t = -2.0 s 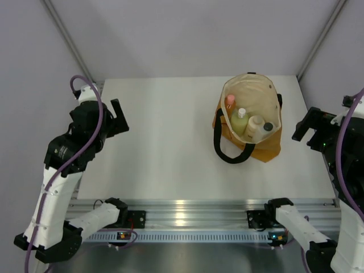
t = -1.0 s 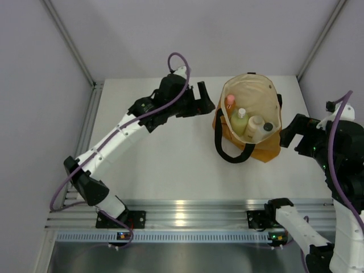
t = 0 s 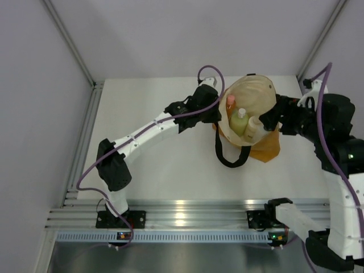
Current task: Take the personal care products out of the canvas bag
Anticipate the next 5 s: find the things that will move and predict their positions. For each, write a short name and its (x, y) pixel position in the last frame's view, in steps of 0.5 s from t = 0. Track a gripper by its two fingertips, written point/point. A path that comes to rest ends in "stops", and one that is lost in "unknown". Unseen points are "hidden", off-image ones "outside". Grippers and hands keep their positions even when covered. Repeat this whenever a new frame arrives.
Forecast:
orange bottle with pink cap: (230, 109) (229, 109) (229, 108) (229, 108) (230, 107) (234, 104) (245, 108) (241, 133) (217, 162) (199, 180) (194, 180)
robot's left gripper: (220, 117)/(220, 117) (216, 116)/(216, 116) (220, 109)/(220, 109) (223, 108)/(223, 108) (223, 109)/(224, 109) (223, 108)/(223, 108) (222, 108)/(222, 108) (222, 109)/(222, 109) (222, 110)/(223, 110) (223, 111)/(223, 111) (222, 112)/(222, 112)
robot's right gripper: (261, 116)/(278, 118) (233, 98)/(247, 97) (228, 99)/(239, 98) (225, 100)/(233, 99) (226, 100)/(232, 99) (232, 90)/(238, 89) (248, 81)/(254, 80) (251, 98)/(257, 95) (215, 143)/(219, 138) (192, 172)/(194, 166) (180, 172)/(182, 166)

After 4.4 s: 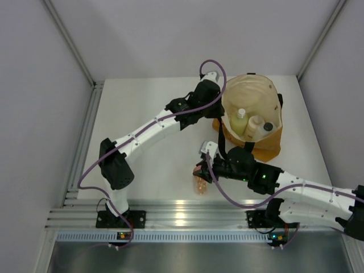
orange bottle with pink cap: (200, 180) (195, 180) (190, 179) stops
green bottle with white pump: (239, 122) (239, 122) (239, 122) hidden hidden hidden (240, 120) (241, 115) (242, 110) (238, 107) (242, 122)
robot's right gripper: (193, 171)/(195, 165) (181, 172)/(183, 166) (172, 167)/(178, 149) (239, 104)/(258, 99) (235, 106)/(250, 105) (236, 112)/(248, 110) (238, 115)/(245, 114) (239, 115)/(245, 114) (241, 107)/(247, 106) (240, 94)/(247, 92) (250, 101)/(257, 98)

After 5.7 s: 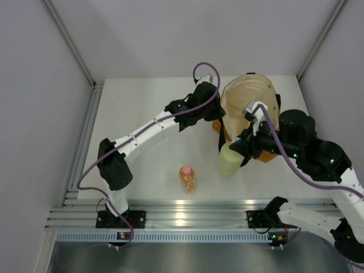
green bottle with white pump: (231, 158) (209, 168) (203, 172) (200, 173) stops
robot's left gripper: (224, 114)/(224, 114) (225, 113)/(225, 113) (225, 114)/(225, 114) (224, 114)/(224, 114) (225, 114)/(225, 114) (224, 118)/(224, 118) (223, 121)/(223, 121) (223, 128)/(223, 128) stops
robot's right gripper: (230, 144)/(234, 139) (207, 159)/(209, 153) (200, 167)/(202, 162) (192, 167)/(195, 157) (200, 139)/(211, 122) (239, 120)/(258, 117) (246, 131)/(264, 130) (245, 132)/(263, 132) (246, 114)/(263, 115) (249, 118)/(263, 120) (250, 118)/(264, 121)

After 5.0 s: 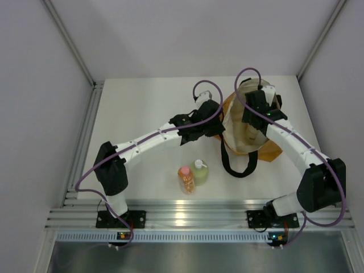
cream bottle with wide cap: (251, 131) (253, 130) (252, 131) (251, 130) (250, 119) (249, 127) (245, 140) (234, 164) (227, 174) (218, 178) (213, 177)
robot's left gripper: (223, 128)/(223, 128) (223, 128)/(223, 128) (223, 128)/(223, 128) (222, 127)/(223, 127) (222, 127)/(222, 127) (222, 124)/(222, 124) (223, 121)/(223, 121) stops
robot's right gripper: (250, 118)/(264, 121) (255, 117)/(267, 120) (254, 122)/(262, 123) (251, 121)/(259, 122) (250, 106)/(259, 105) (251, 98)/(260, 95) (244, 128)/(250, 121) (234, 158)/(237, 151) (227, 165)/(230, 158) (214, 175)/(216, 167) (208, 173)/(210, 165)

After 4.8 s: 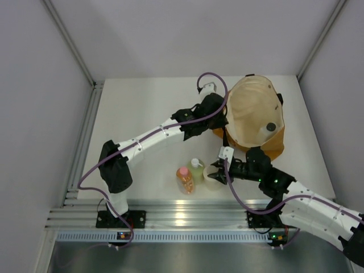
tan canvas bag with black handles: (251, 119) (251, 119) (251, 120) (250, 121) (250, 122) (252, 124) (254, 126) (256, 129) (258, 129) (260, 124) (263, 125)
robot's left gripper: (225, 120)/(225, 120) (226, 120)/(226, 120) (227, 120)/(227, 120) (227, 121)/(227, 121) (228, 124)/(228, 124) (229, 125)/(229, 125) (227, 129)/(227, 129) (226, 134)/(226, 134) (226, 133)/(226, 133) (229, 127)/(229, 127) (231, 131)/(231, 131)
robot's right gripper: (208, 174)/(210, 166) (210, 174)/(214, 164) (211, 162)/(220, 144) (220, 131)/(241, 120) (250, 113)/(273, 120) (257, 125)/(276, 132) (258, 130)/(279, 136) (257, 127)/(276, 134) (260, 127)/(280, 133) (260, 122)/(282, 129) (263, 115)/(286, 122)

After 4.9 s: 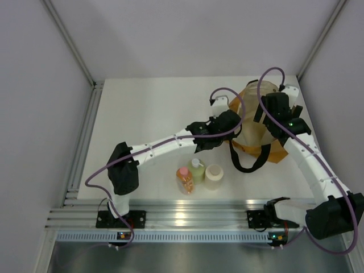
tan canvas bag with black handles: (262, 125) (264, 127) (266, 131) (266, 131) (266, 131) (266, 131) (265, 131) (265, 131) (263, 129) stops
white bottle with dark cap: (269, 136) hidden hidden hidden hidden hidden hidden hidden (263, 137) (260, 138) (259, 138)
robot's right gripper: (263, 116)/(286, 122) (265, 127)/(288, 134) (264, 133)/(286, 140) (264, 127)/(286, 133) (266, 124)/(285, 134) (267, 125)/(285, 136) (274, 128)/(282, 133) (271, 128)/(279, 133) (263, 128)/(273, 131) (260, 127)/(270, 128) (260, 123)/(270, 123)

